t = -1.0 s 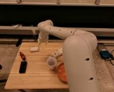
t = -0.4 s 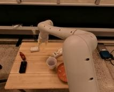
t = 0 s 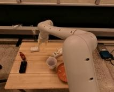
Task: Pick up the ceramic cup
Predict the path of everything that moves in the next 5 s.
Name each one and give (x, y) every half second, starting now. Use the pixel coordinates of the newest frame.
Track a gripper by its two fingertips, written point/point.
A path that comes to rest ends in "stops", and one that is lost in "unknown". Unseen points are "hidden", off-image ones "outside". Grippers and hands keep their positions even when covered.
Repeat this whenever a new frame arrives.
white cup: (52, 63) (52, 63) (52, 63) (52, 63) (52, 63) (52, 63) (52, 63) (52, 63) (52, 63) (50, 63) (49, 61)
robot's right gripper: (38, 46)/(46, 45) (38, 46)/(46, 45) (38, 46)/(46, 45) (38, 46)/(46, 45) (37, 52)/(46, 50) (41, 56)/(50, 54) (41, 63)/(50, 60) (41, 65)/(51, 63) (43, 66)/(49, 64) (45, 65)/(48, 64) (44, 61)/(46, 61)

